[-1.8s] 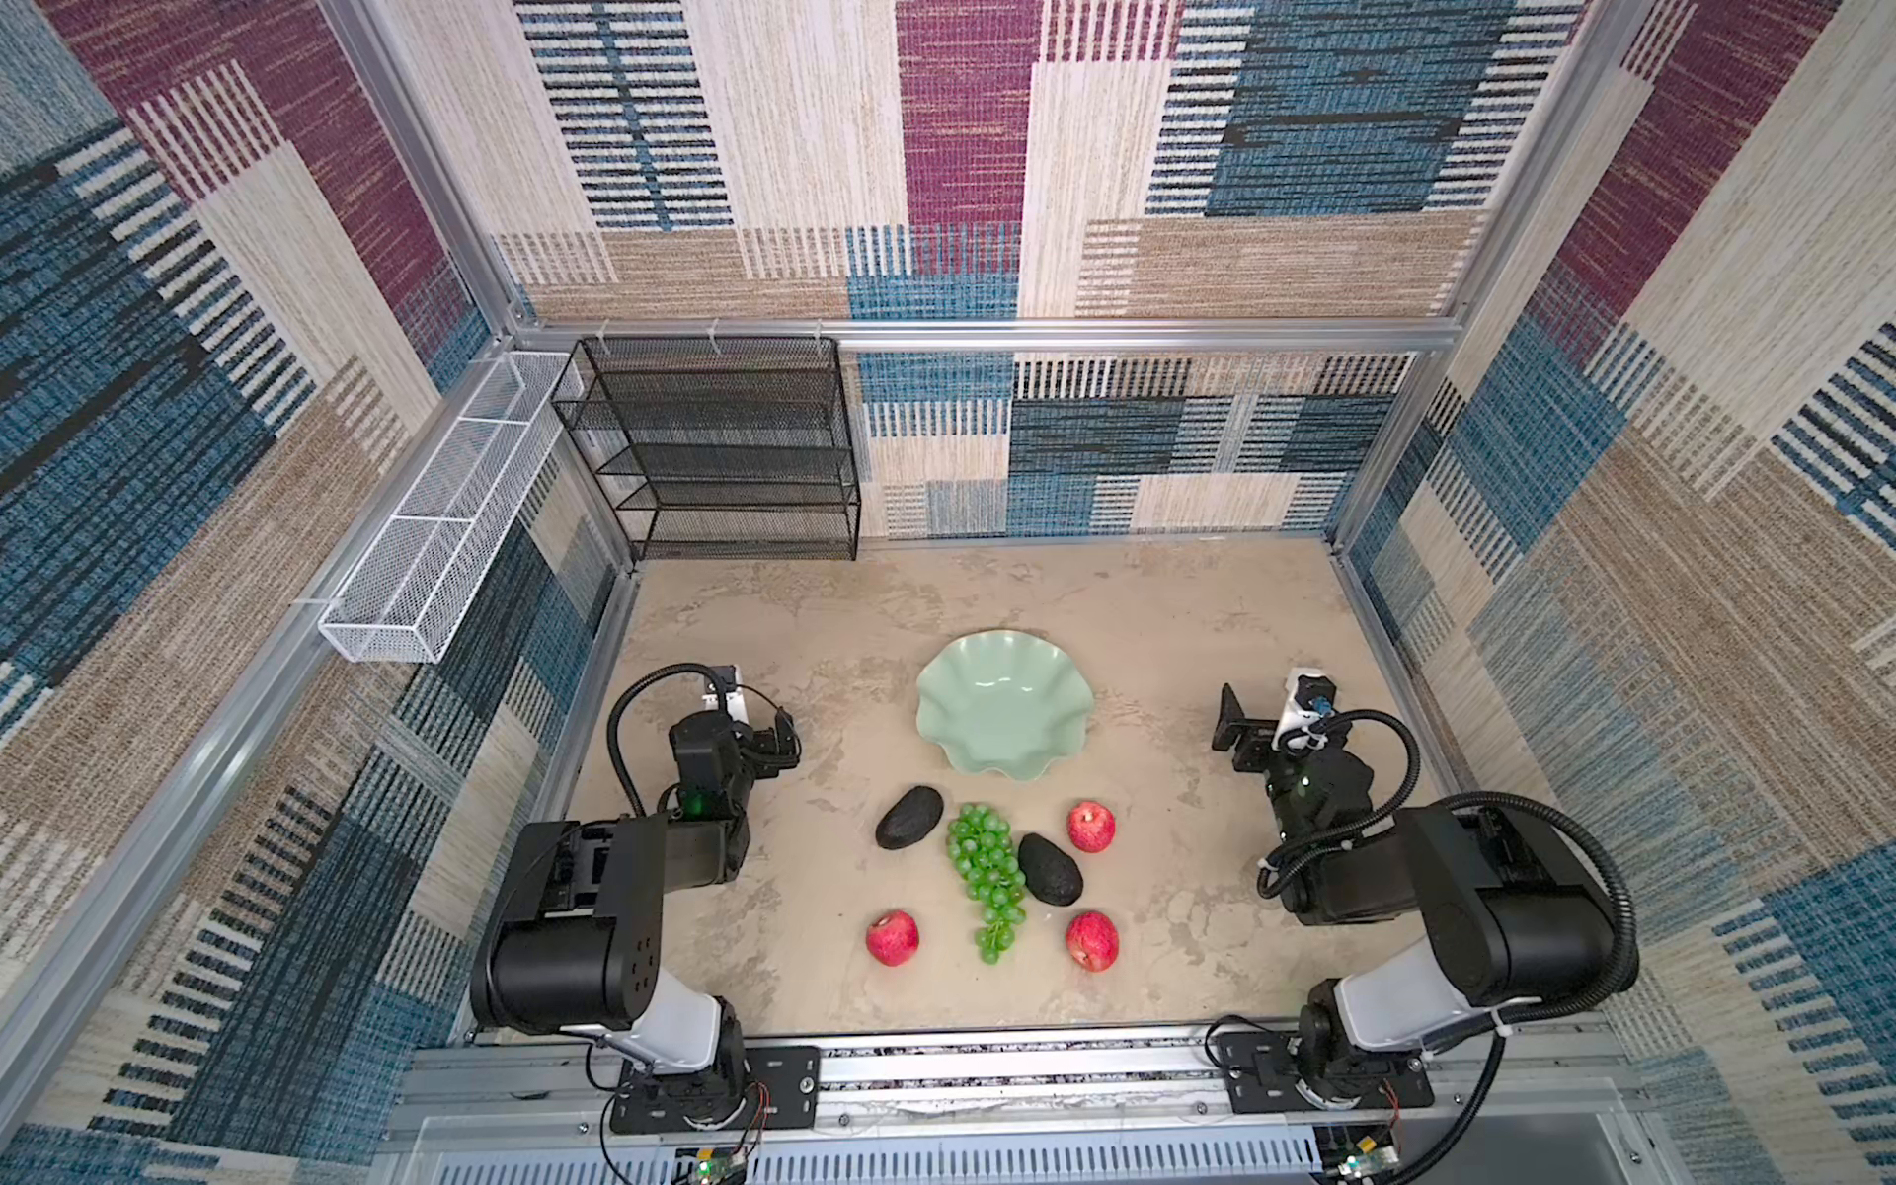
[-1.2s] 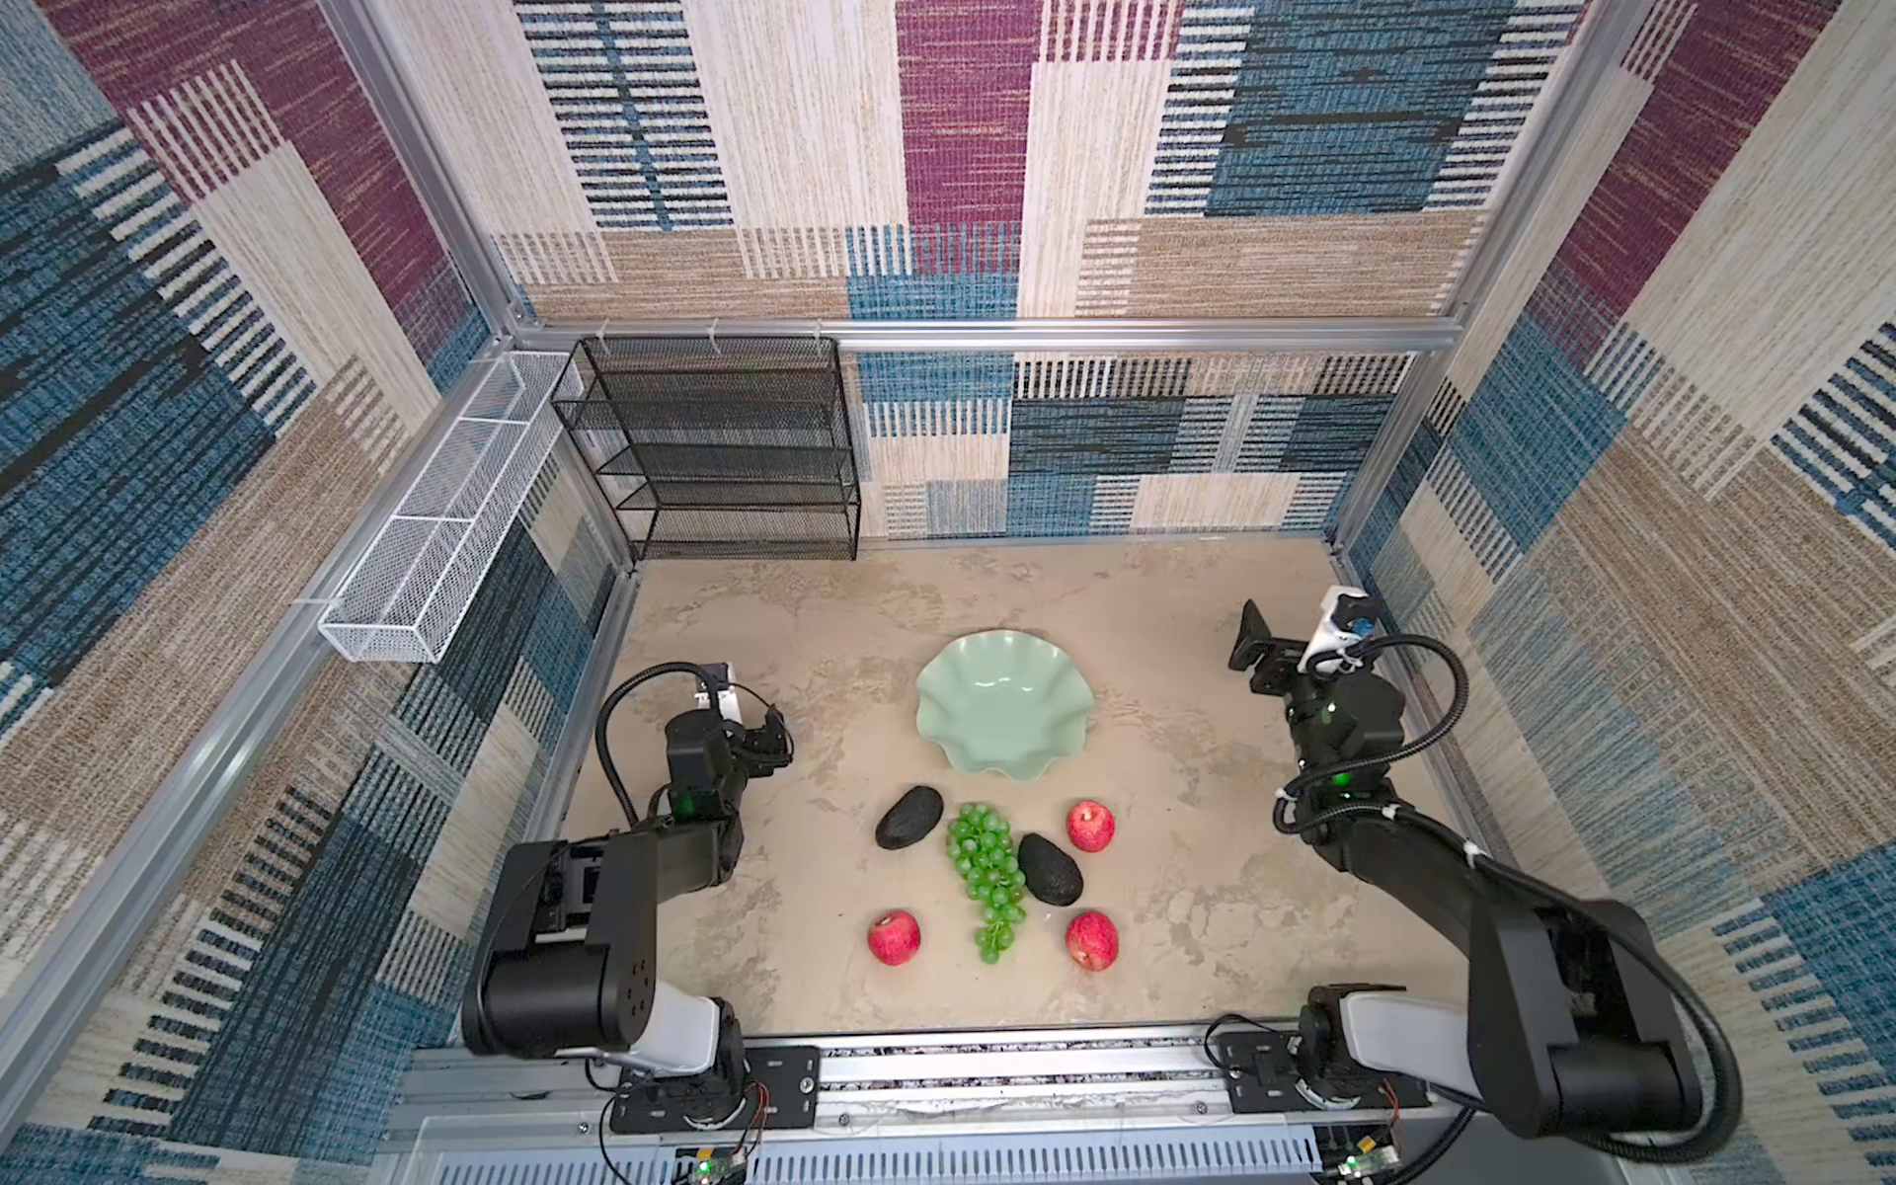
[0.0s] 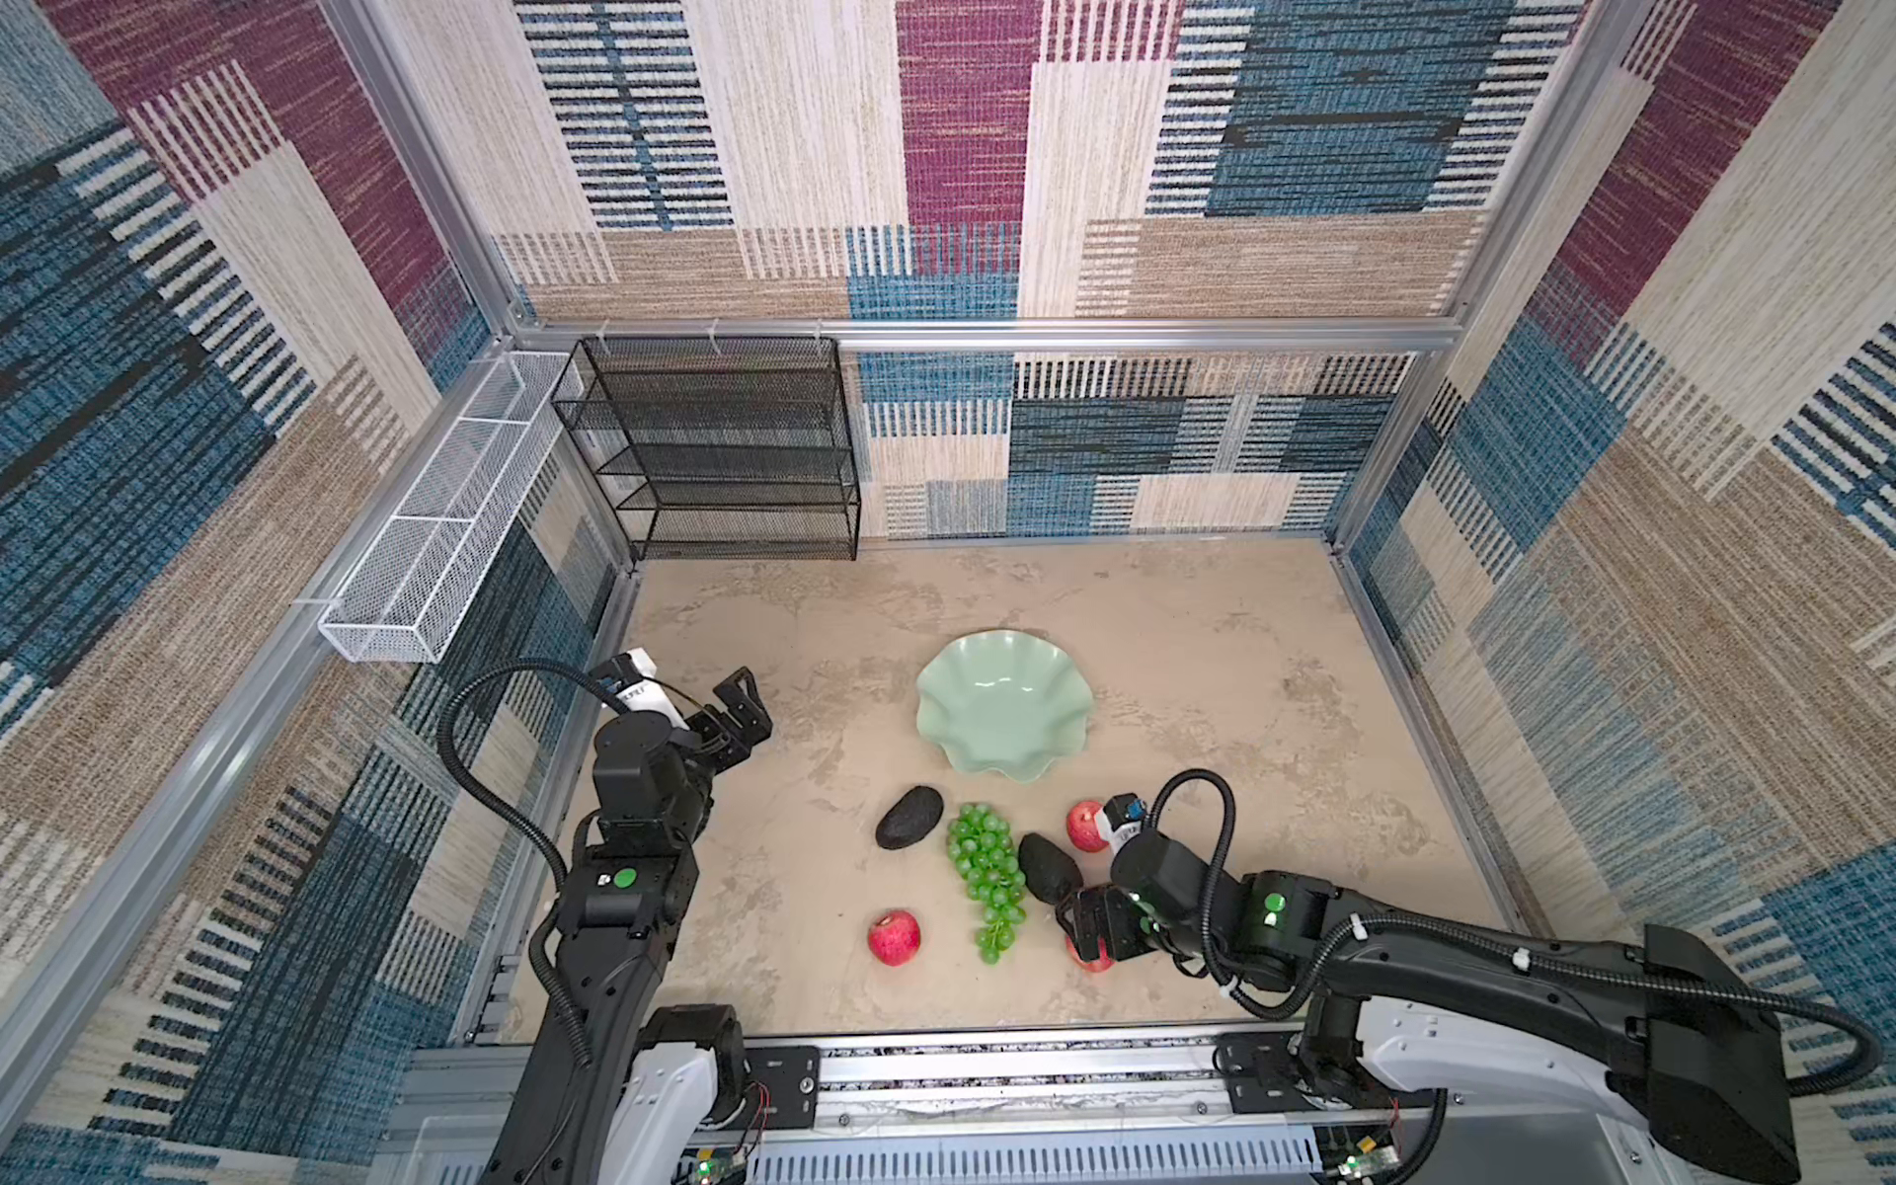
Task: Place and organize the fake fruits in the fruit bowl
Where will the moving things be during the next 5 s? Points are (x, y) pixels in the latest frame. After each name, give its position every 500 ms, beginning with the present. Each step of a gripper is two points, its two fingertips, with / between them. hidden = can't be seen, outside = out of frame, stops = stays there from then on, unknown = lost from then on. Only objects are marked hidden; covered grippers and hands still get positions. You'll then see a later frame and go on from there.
red apple: (1090, 942) (1099, 933) hidden hidden (972, 714) (968, 716) stops
dark avocado: (910, 815) (910, 815) (910, 815) (910, 815) (910, 815) (910, 815) (906, 816) (899, 805) (941, 737) (995, 697) (1010, 711)
robot's left gripper: (679, 710)/(747, 673) (678, 723)/(746, 686) (684, 739)/(749, 698) (695, 776)/(758, 735) (735, 812)/(793, 773) (812, 797)/(874, 778) (873, 796)/(934, 798) (884, 817)/(918, 819) (928, 704)/(965, 707) (996, 689)/(1032, 693) (994, 709)/(1034, 714)
robot's right gripper: (1059, 913)/(1126, 896) (1078, 927)/(1117, 918) (1079, 760)/(1117, 761) (959, 679)/(991, 670) (946, 699)/(986, 687) (992, 629)/(1055, 615) (1028, 656)/(1092, 637) (1032, 651)/(1096, 634) (1042, 649)/(1107, 634) (1071, 701)/(1136, 692) (1087, 752)/(1151, 747)

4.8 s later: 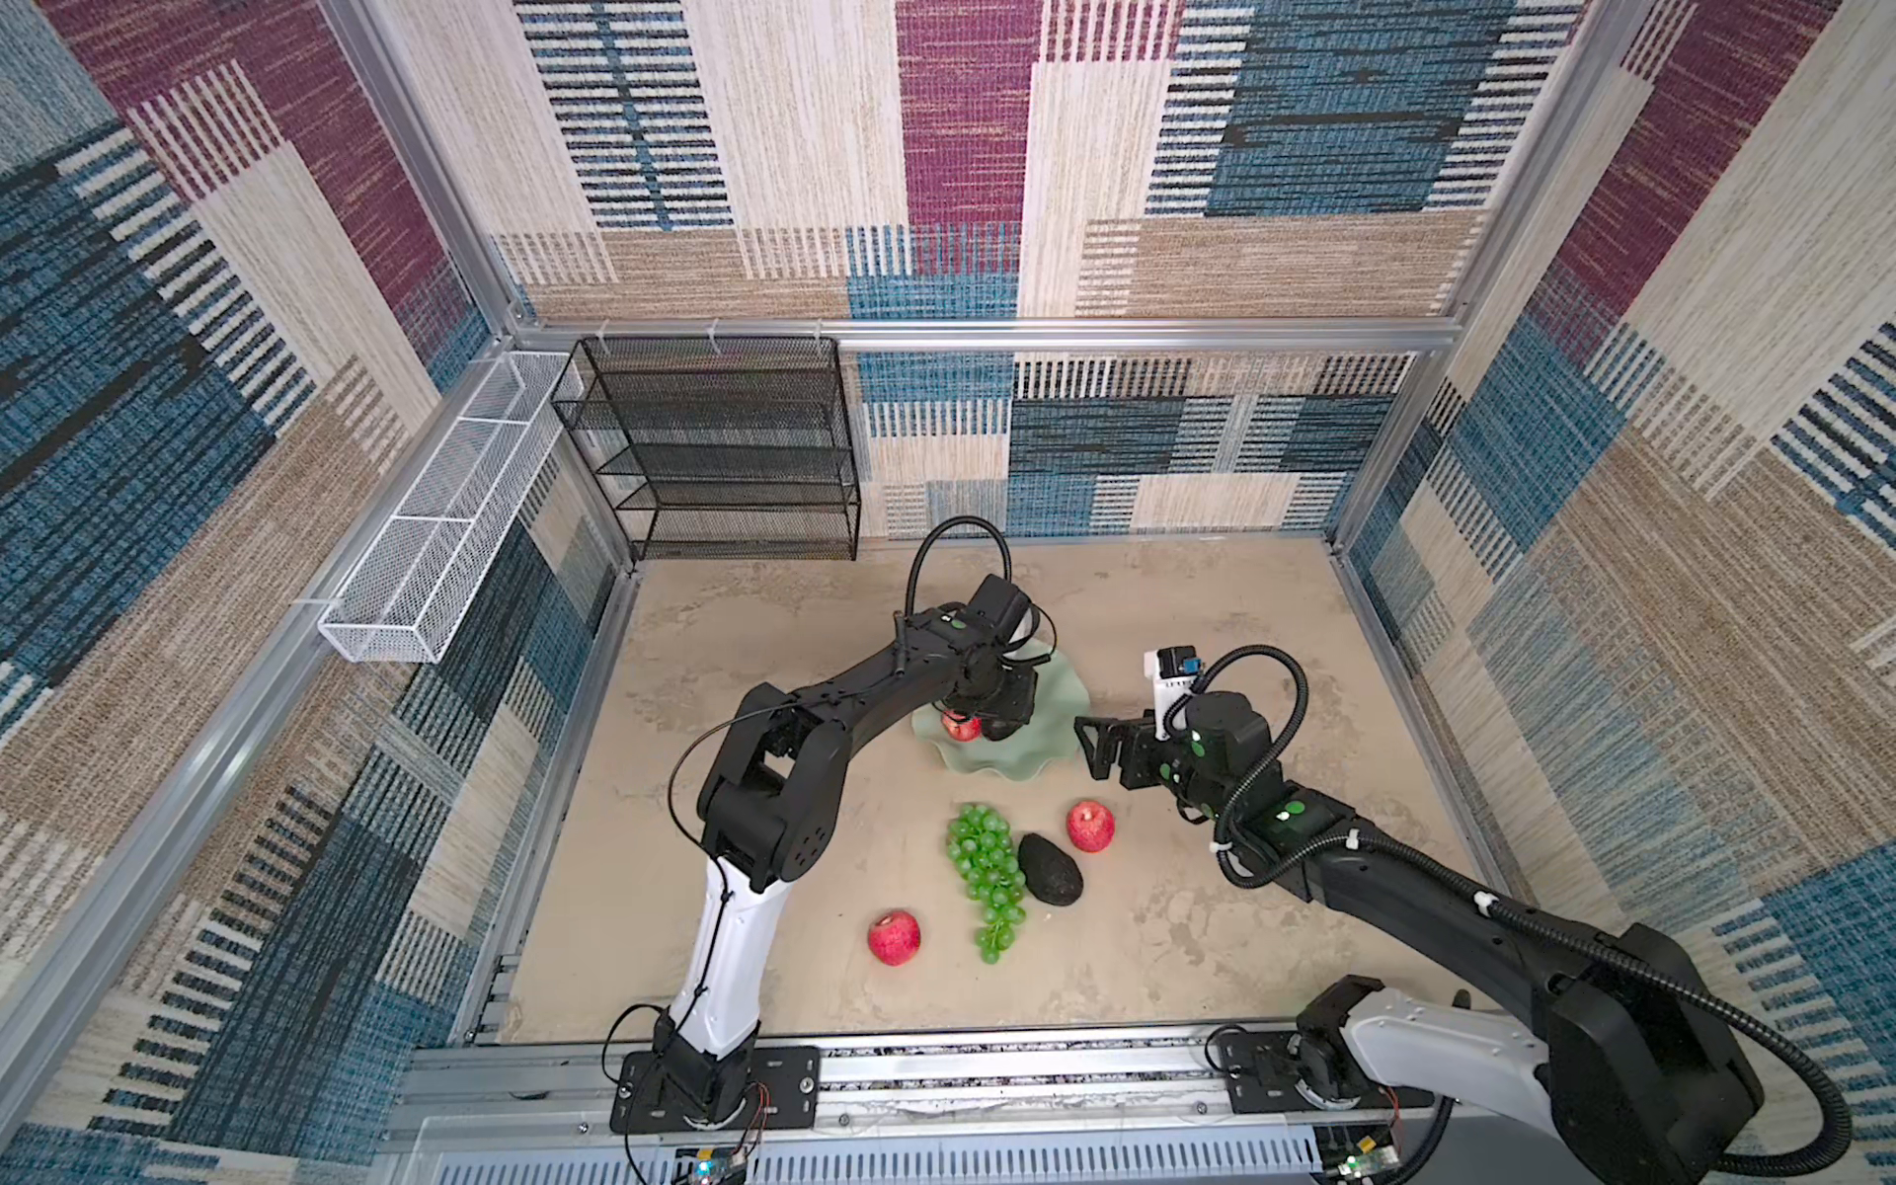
red apple: (1090, 824) (1088, 825) (1082, 815) (1073, 740) (990, 667) (975, 675) stops
robot's left gripper: (994, 704)/(1031, 710) (994, 702)/(1038, 707) (979, 654)/(1026, 658) (838, 707)/(895, 699) (786, 806)/(845, 790) (831, 890)/(887, 874) (859, 947)/(917, 946) (895, 851)/(939, 854) (875, 890)/(937, 904) (855, 931)/(916, 943) (883, 921)/(916, 927)
robot's right gripper: (1078, 722)/(1144, 715) (1085, 783)/(1140, 776) (1065, 825)/(1105, 819) (1056, 734)/(1091, 728) (972, 665)/(1004, 656) (964, 649)/(1012, 637) (996, 629)/(1056, 615) (1019, 656)/(1078, 643) (1038, 668)/(1102, 655) stops

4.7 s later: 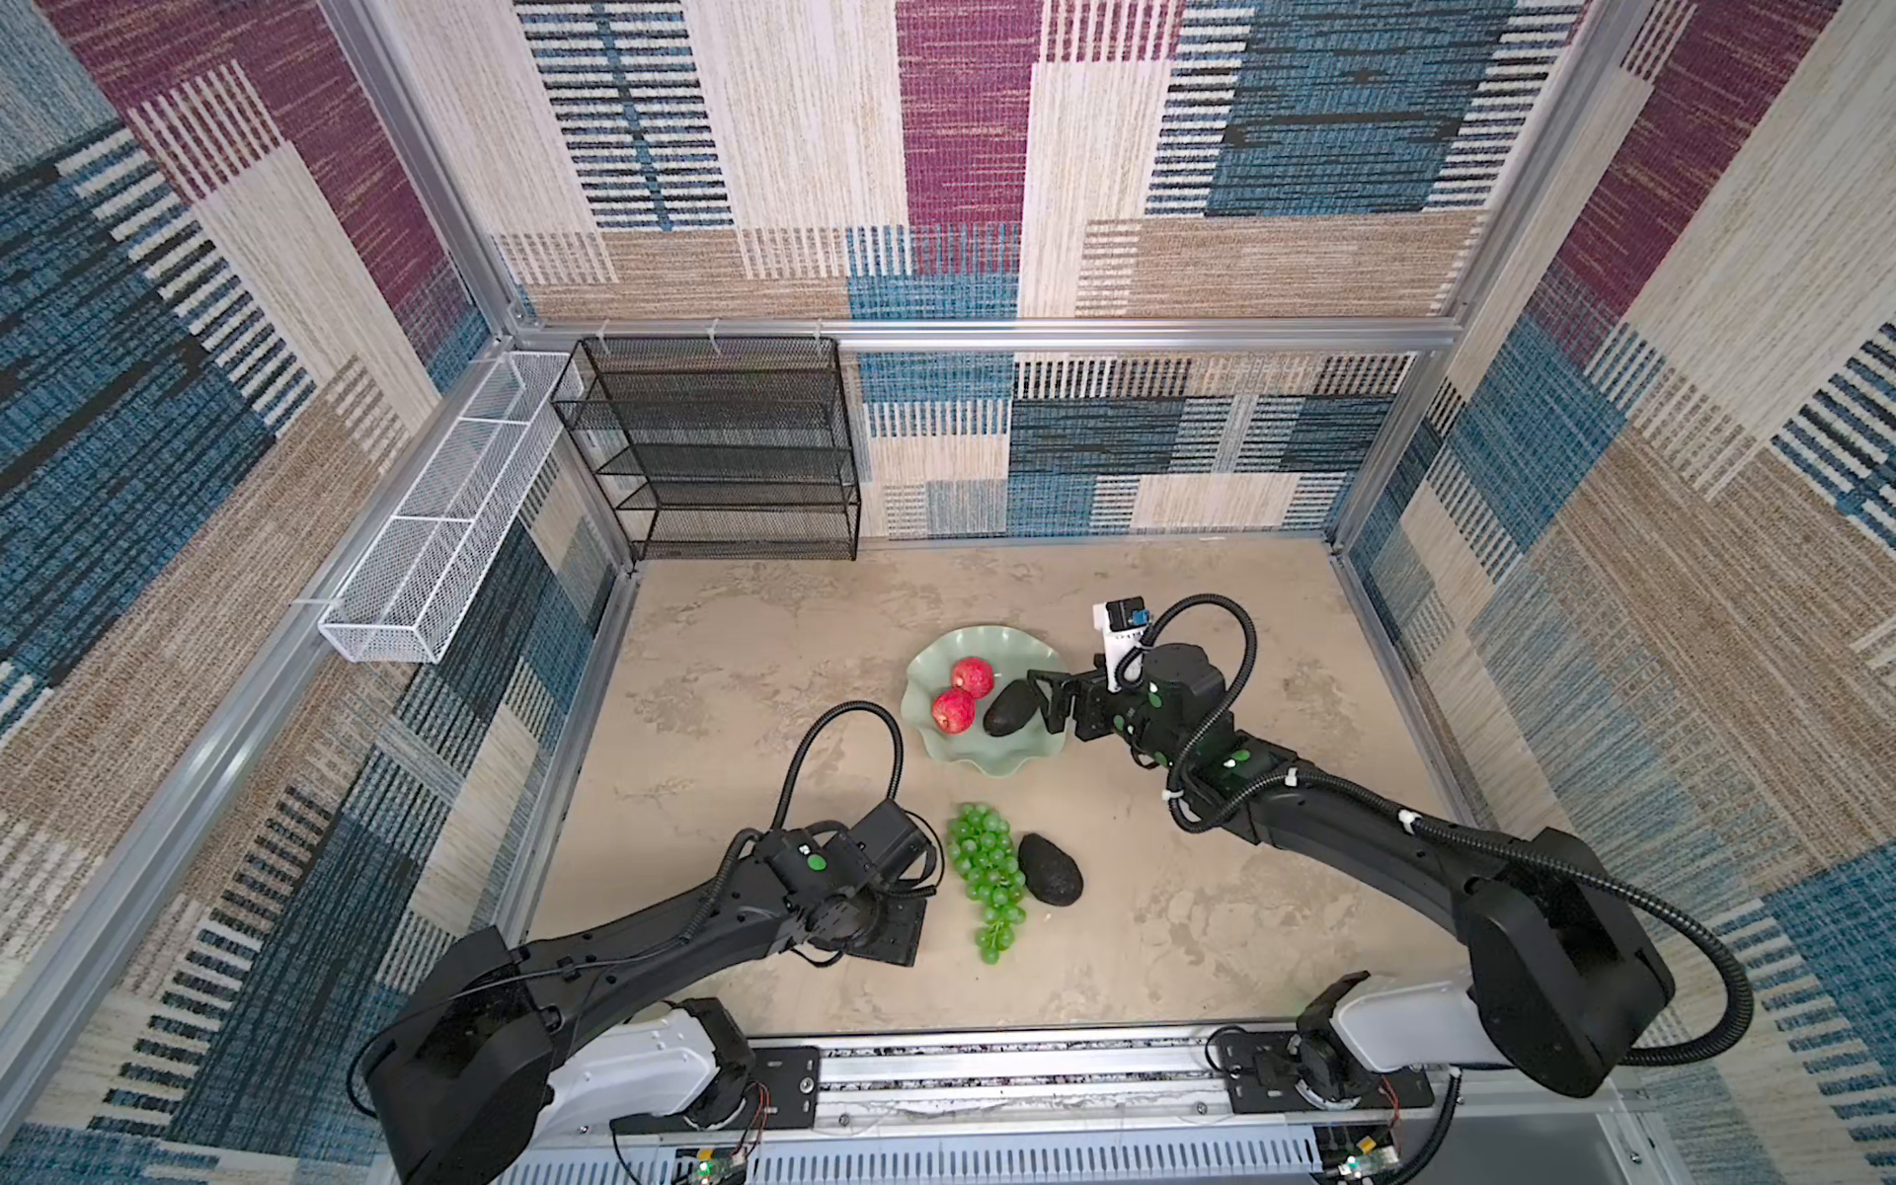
dark avocado: (1049, 868) (1049, 868) (1049, 868) (1049, 868) (1049, 868) (1058, 830) (1050, 756) (1040, 710) stops
robot's left gripper: (865, 931)/(917, 941) (894, 869)/(929, 875) (968, 721)/(999, 728) (981, 728)/(1015, 736) (955, 675)/(1005, 687) (801, 699)/(861, 689) (785, 745)/(843, 728) (807, 770)/(860, 752) (868, 806)/(919, 795) (852, 793)/(906, 783) (848, 783)/(902, 783)
robot's right gripper: (1030, 674)/(1094, 659) (1034, 674)/(1099, 659) (1066, 721)/(1132, 708) (1056, 806)/(1112, 786) (1031, 866)/(1081, 844) (1045, 853)/(1077, 842) (1036, 708)/(1072, 701) (1021, 703)/(1057, 697) (1015, 666)/(1077, 655) (967, 855)/(1022, 822) (949, 863)/(997, 835)

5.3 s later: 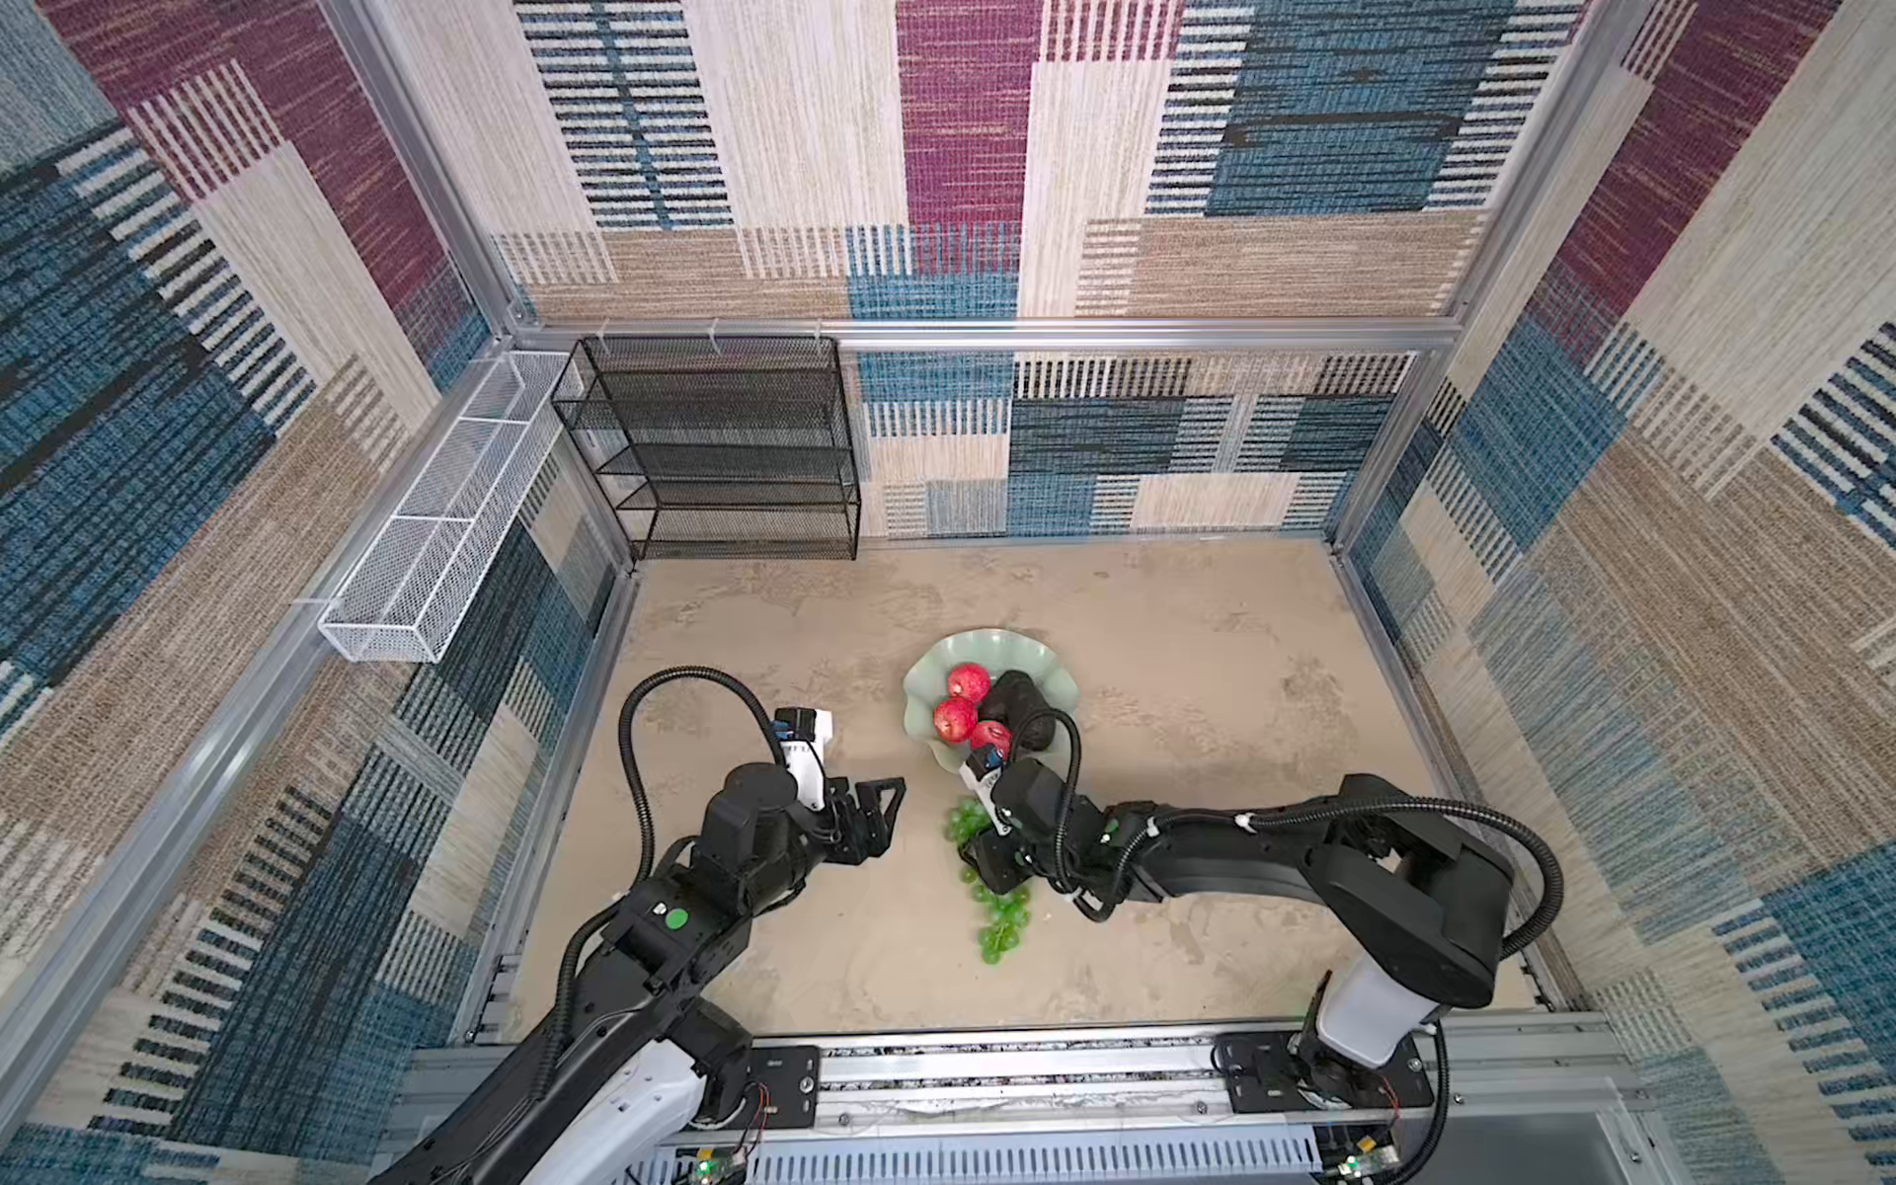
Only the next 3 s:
green grape bunch: (986, 877) (1009, 799) (1008, 691) (966, 696) stops
robot's left gripper: (848, 782)/(902, 784) (861, 752)/(917, 758) (847, 734)/(904, 742) (780, 710)/(856, 709) (701, 751)/(777, 738) (711, 760)/(785, 753) (697, 717)/(772, 708)
robot's right gripper: (961, 854)/(985, 840) (986, 794)/(1006, 785) (984, 653)/(1005, 648) (960, 642)/(1022, 629) (1148, 665)/(1226, 662) (1233, 698)/(1314, 709) (1221, 690)/(1298, 691)

